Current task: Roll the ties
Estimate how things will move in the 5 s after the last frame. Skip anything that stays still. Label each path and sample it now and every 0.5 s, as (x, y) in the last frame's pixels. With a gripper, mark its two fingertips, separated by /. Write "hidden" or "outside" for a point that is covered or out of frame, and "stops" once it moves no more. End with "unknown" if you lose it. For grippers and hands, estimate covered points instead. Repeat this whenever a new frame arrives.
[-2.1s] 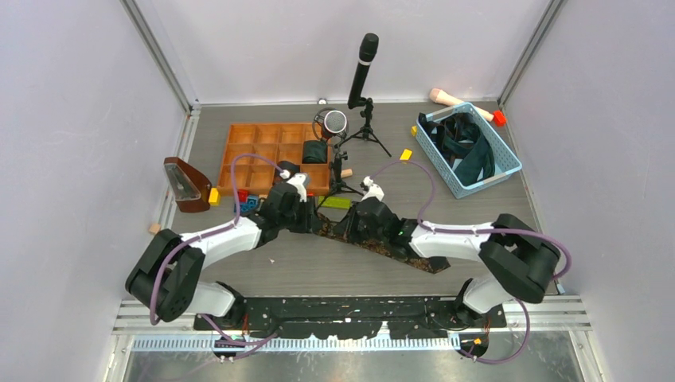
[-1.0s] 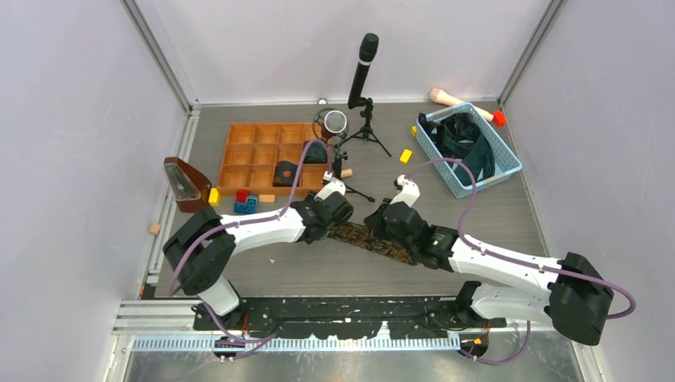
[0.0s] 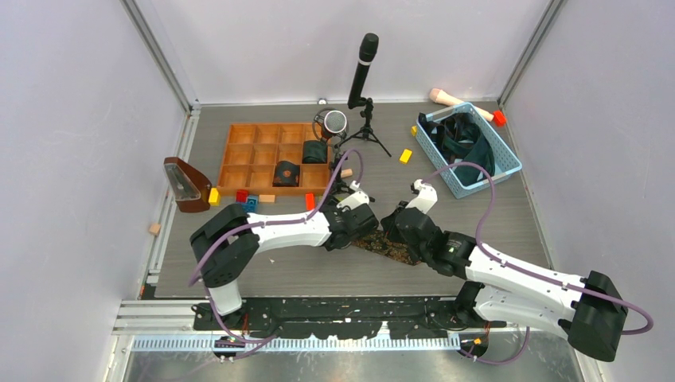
robot's left gripper: (314, 217)/(330, 228) (323, 222)/(337, 232) (326, 223)/(338, 231) (325, 218)/(342, 227) (292, 210)/(309, 212) (297, 216)/(312, 215) (301, 218)/(315, 217) (306, 219)/(322, 218) (309, 222)/(324, 221) (312, 222)/(327, 221) (320, 225)/(330, 224)
robot's right gripper: (383, 221)/(384, 221) (384, 222)/(384, 222) (384, 224)/(384, 224) (375, 225)/(376, 225) (332, 223)/(333, 223) (323, 225)/(323, 225) (326, 226)/(326, 226) (330, 227)/(330, 227) (333, 227)/(334, 227) stops

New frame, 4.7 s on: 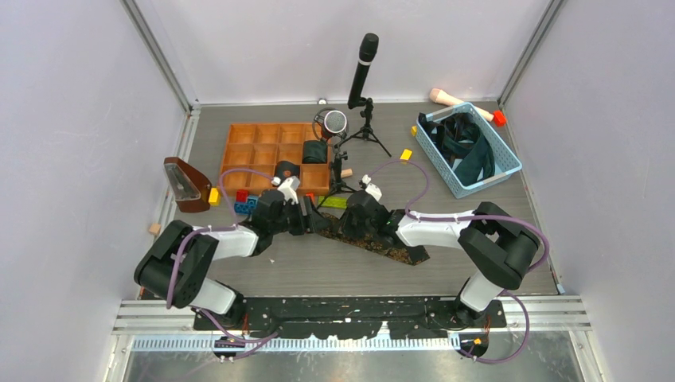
robot's left gripper: (315, 224)/(329, 222) (323, 225)/(330, 224) (317, 223)/(325, 223) (312, 222)/(321, 223) (309, 221)/(319, 223) (308, 221)/(318, 224) (313, 221)/(329, 231) (321, 221)/(338, 232) (331, 228)/(347, 239) (339, 230)/(354, 240) (333, 219)/(351, 228)
robot's right gripper: (335, 228)/(335, 228) (336, 228)/(337, 228) (346, 219)/(348, 220) (369, 221)/(372, 222) (378, 222)/(381, 223) (384, 221)/(387, 222) (387, 222)/(392, 223) (390, 223)/(394, 224) (390, 224)/(395, 225) (390, 224)/(395, 225) (383, 222)/(386, 223)

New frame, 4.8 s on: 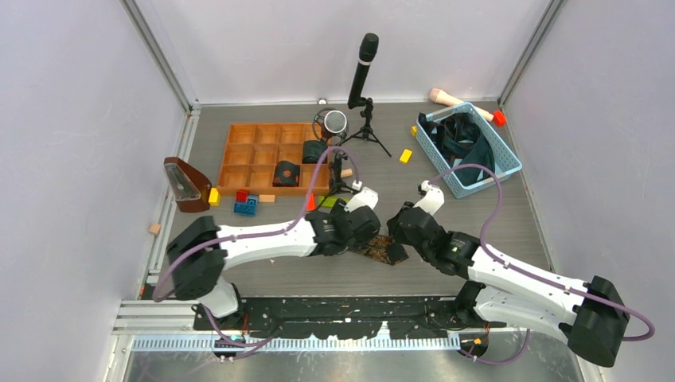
robot's left gripper: (337, 226)/(354, 235) (301, 215)/(320, 217) (309, 220)/(327, 221) (313, 224)/(331, 225) (317, 226)/(335, 227) (316, 220)/(334, 221) (315, 220)/(333, 222) (314, 224)/(333, 225) (317, 229)/(335, 230) (327, 233)/(341, 235) (329, 232)/(339, 233)
robot's right gripper: (389, 223)/(393, 224) (359, 226)/(359, 226) (337, 233)/(337, 233) (341, 234)/(341, 234) (347, 237)/(347, 237) (343, 228)/(343, 229) (340, 234)/(340, 234) (340, 234)/(341, 234) (342, 235)/(342, 235) stops

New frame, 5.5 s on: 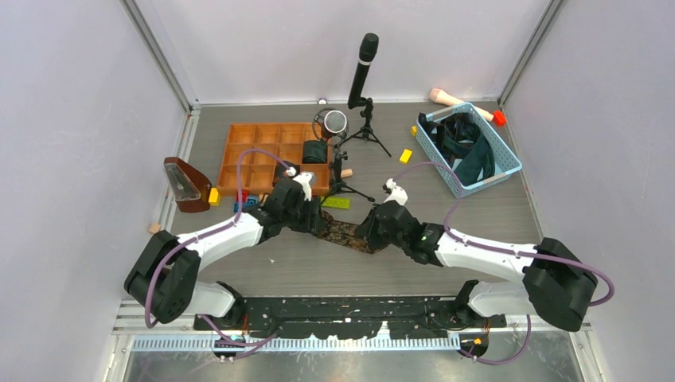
brown patterned tie: (347, 233) (334, 232) (332, 232) (331, 232) hidden hidden hidden (330, 232) stops
robot's left gripper: (312, 223)/(324, 225) (297, 217)/(310, 221) (296, 217)/(308, 223) (299, 217)/(312, 226) (304, 216)/(322, 230) (310, 220)/(327, 233) (321, 224)/(336, 235) (321, 223)/(338, 232) (299, 207)/(319, 210) (283, 217)/(301, 213) (286, 217)/(303, 213)
robot's right gripper: (356, 231)/(358, 231) (366, 231)/(368, 231) (369, 229)/(371, 230) (375, 227)/(378, 228) (377, 229)/(380, 230) (377, 230)/(380, 231) (377, 230)/(381, 231) (377, 230)/(381, 231) (366, 231)/(369, 231) (323, 220)/(324, 220) (313, 224)/(313, 224)

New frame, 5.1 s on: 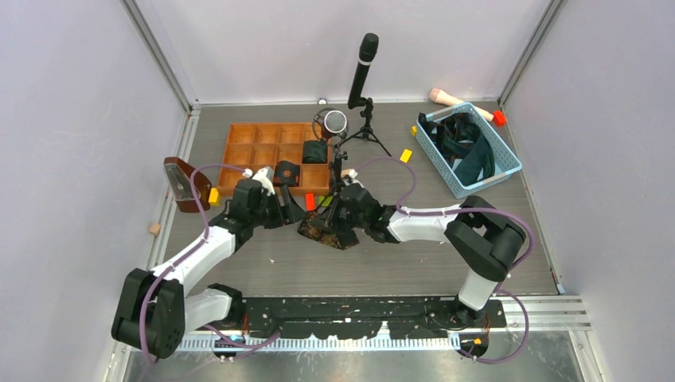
brown patterned tie: (328, 231) (328, 231) (328, 231) (328, 231) (329, 231) (330, 231) (317, 209) (304, 185) (276, 135) (276, 125) (277, 126)
robot's left gripper: (288, 218)/(305, 213) (294, 219)/(311, 216) (299, 219)/(316, 217) (305, 226)/(323, 224) (311, 231)/(328, 230) (316, 231)/(327, 230) (313, 225)/(322, 225) (291, 182)/(303, 182) (268, 132)/(281, 132) (271, 122)/(282, 121) (277, 118)/(287, 117)
robot's right gripper: (313, 224)/(313, 224) (319, 225)/(319, 225) (324, 227)/(324, 227) (328, 230)/(328, 230) (330, 231)/(330, 232) (330, 232)/(331, 232) (343, 232)/(345, 232) (360, 229)/(363, 229) (375, 236)/(378, 237) (382, 238)/(385, 239) (386, 239)/(390, 239)

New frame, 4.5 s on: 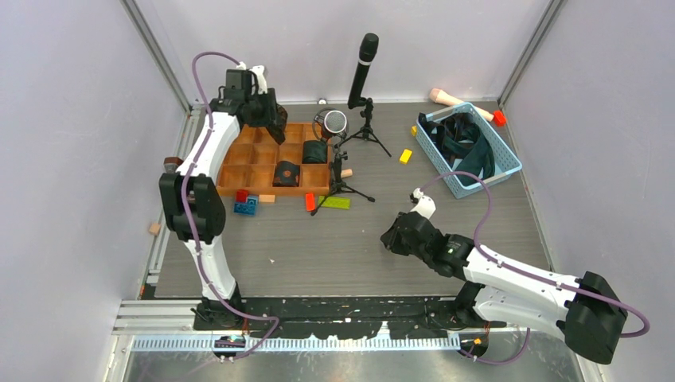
brown patterned tie: (276, 125) (277, 126) (277, 127) (277, 129) (271, 132) stops
robot's left gripper: (272, 122)/(282, 121) (276, 118)/(286, 117) (269, 119)/(279, 119) (264, 126)/(274, 125) (261, 135)/(272, 134) (261, 138)/(274, 138) (258, 138)/(278, 137) (255, 126)/(282, 127) (260, 141)/(291, 138) (262, 178)/(293, 175) (262, 192)/(292, 189)
robot's right gripper: (382, 238)/(385, 239) (387, 239)/(390, 240) (388, 238)/(391, 239) (387, 238)/(390, 239) (387, 237)/(390, 238) (387, 236)/(390, 237) (388, 235)/(391, 236) (390, 234)/(393, 235) (395, 213)/(408, 214) (401, 210)/(428, 214) (407, 211)/(436, 214)

